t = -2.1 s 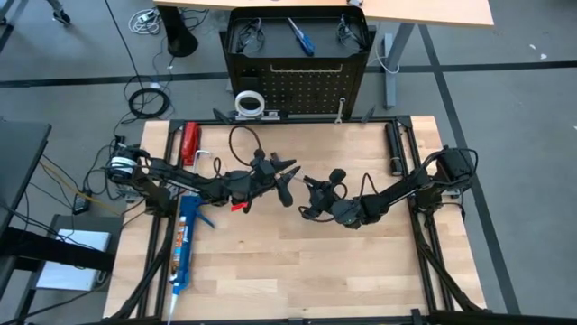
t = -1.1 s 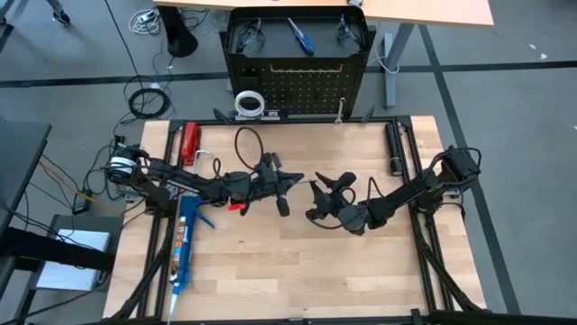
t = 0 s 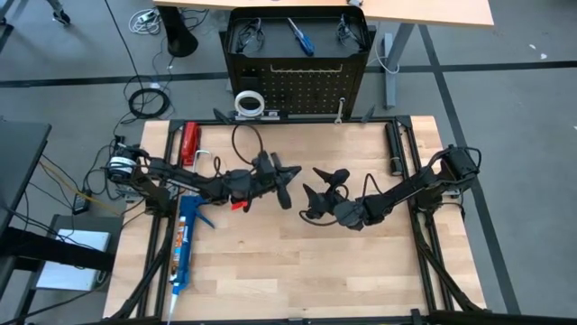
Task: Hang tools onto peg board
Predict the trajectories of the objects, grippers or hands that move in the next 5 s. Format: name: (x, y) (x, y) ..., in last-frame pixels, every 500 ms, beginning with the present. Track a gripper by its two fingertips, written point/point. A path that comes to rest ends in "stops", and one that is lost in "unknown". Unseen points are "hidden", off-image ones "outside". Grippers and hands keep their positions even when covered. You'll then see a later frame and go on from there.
robot's left gripper: (301, 167)/(301, 167) (293, 184)/(294, 186) (280, 187)/(285, 197) (280, 185)/(286, 194) (280, 181)/(285, 189) (282, 185)/(284, 188) (285, 192)/(285, 192) (287, 188)/(287, 190) (283, 189)/(287, 199) (283, 191)/(284, 192) (284, 190)/(285, 190)
robot's right gripper: (304, 183)/(314, 168) (305, 188)/(312, 175) stops

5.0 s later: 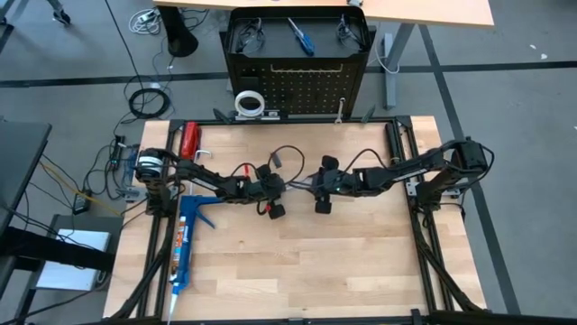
small silver wrench: (297, 185) (296, 185) (295, 186) (295, 190) (296, 196) (296, 198) (296, 198) (297, 198) (301, 201) stops
robot's left gripper: (284, 190)/(285, 190) (285, 182)/(285, 183) (278, 188)/(278, 188) (281, 201)/(281, 202) (287, 210)/(287, 211) (286, 211)/(286, 214) (287, 207)/(288, 219) (290, 208)/(292, 219) (294, 217)/(295, 228) (299, 217)/(298, 229) (296, 209)/(296, 222)
robot's right gripper: (306, 189)/(308, 177) (306, 195)/(308, 183) (301, 198)/(302, 186) (304, 200)/(305, 188) (304, 222)/(303, 212) (302, 216)/(303, 206) (299, 219)/(301, 208) (301, 217)/(303, 206) (302, 218)/(303, 207) (301, 218)/(303, 207) (308, 220)/(311, 209)

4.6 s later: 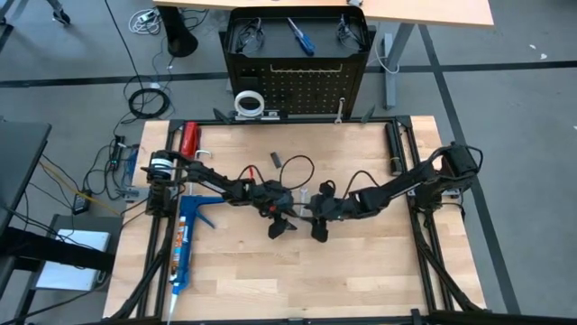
small silver wrench: (302, 202) (302, 202) (302, 202) (301, 202) (298, 201) (292, 199) (290, 197) (288, 198) (287, 199) stops
robot's left gripper: (297, 216)/(296, 229) (296, 207)/(295, 220) (285, 196)/(287, 210) (275, 194)/(279, 207) (272, 193)/(278, 206) (269, 193)/(276, 205) (270, 202)/(276, 212) (278, 202)/(286, 216) (278, 203)/(281, 208) (278, 204)/(280, 208) (280, 198)/(282, 202)
robot's right gripper: (302, 218)/(305, 207) (308, 221)/(311, 211) (304, 216)/(308, 205) (313, 210)/(316, 199) (300, 211)/(303, 200) (285, 195)/(285, 183) (300, 192)/(297, 181) (300, 195)/(295, 181) (301, 196)/(297, 182) (306, 190)/(303, 176) (303, 194)/(300, 179)

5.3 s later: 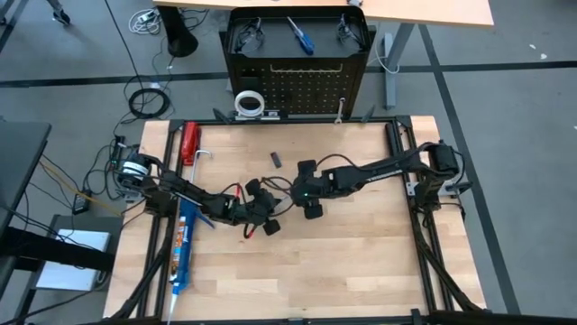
robot's left gripper: (281, 199)/(281, 200) (273, 199)/(275, 204) (266, 199)/(269, 209) (266, 199)/(269, 209) (266, 197)/(270, 207) (267, 189)/(272, 206) (272, 197)/(274, 204) (273, 197)/(273, 198) (276, 197)/(276, 197) (278, 193)/(278, 194) (270, 198)/(270, 199)
robot's right gripper: (299, 197)/(297, 183) (302, 202)/(300, 189) (305, 202)/(303, 190) (304, 204)/(302, 191) (305, 204)/(303, 192) (305, 205)/(303, 193) (305, 205)/(303, 193) (305, 204)/(304, 192) (304, 196)/(304, 183) (302, 196)/(301, 188) (297, 193)/(297, 193)

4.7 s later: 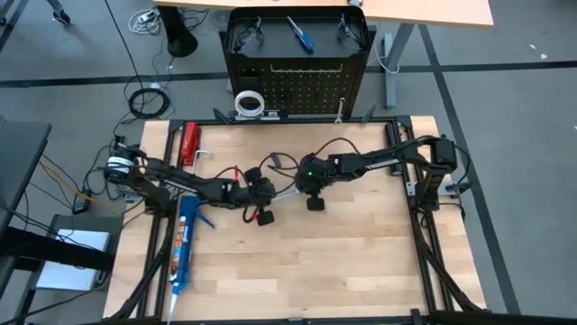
robot's left gripper: (276, 193)/(276, 194) (269, 199)/(270, 201) (264, 197)/(265, 200) (271, 197)/(272, 198) (272, 204)/(272, 204) (273, 207)/(273, 207) (274, 207)/(274, 207) (274, 207)/(274, 207) (275, 207)/(275, 207) (276, 208)/(276, 208) (278, 188)/(281, 194)
robot's right gripper: (299, 191)/(299, 191) (298, 195)/(298, 194) (298, 194)/(298, 192) (295, 194)/(295, 188) (295, 190)/(295, 185) (297, 193)/(295, 185) (301, 191)/(298, 176) (299, 189)/(296, 175) (293, 188)/(290, 178) (293, 186)/(292, 184) (296, 186)/(296, 185)

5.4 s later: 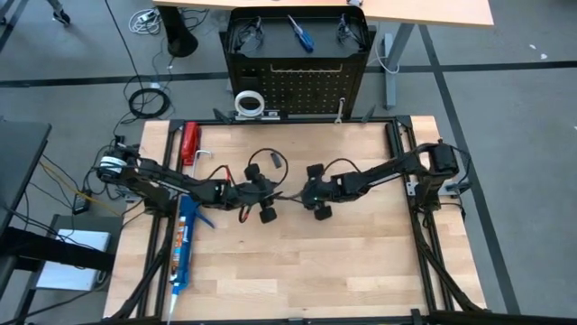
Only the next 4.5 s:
small silver wrench: (289, 198) (290, 185) (287, 181) (289, 175) (293, 159) (298, 156) (298, 157) (298, 159) (301, 161) (303, 166)
robot's left gripper: (280, 184)/(282, 191) (283, 173)/(286, 182) (277, 177)/(280, 184) (280, 178)/(284, 186) (277, 159)/(282, 165) (287, 156)/(293, 167) (296, 150)/(302, 158) (299, 154)/(300, 155) (302, 158)/(302, 158) (306, 168)/(306, 168)
robot's right gripper: (307, 191)/(307, 190) (306, 186)/(307, 184) (298, 188)/(298, 187) (297, 185)/(298, 183) (301, 168)/(302, 167) (306, 164)/(307, 163) (304, 165)/(305, 163) (304, 166)/(305, 164) (302, 175)/(308, 166) (305, 190)/(308, 176)

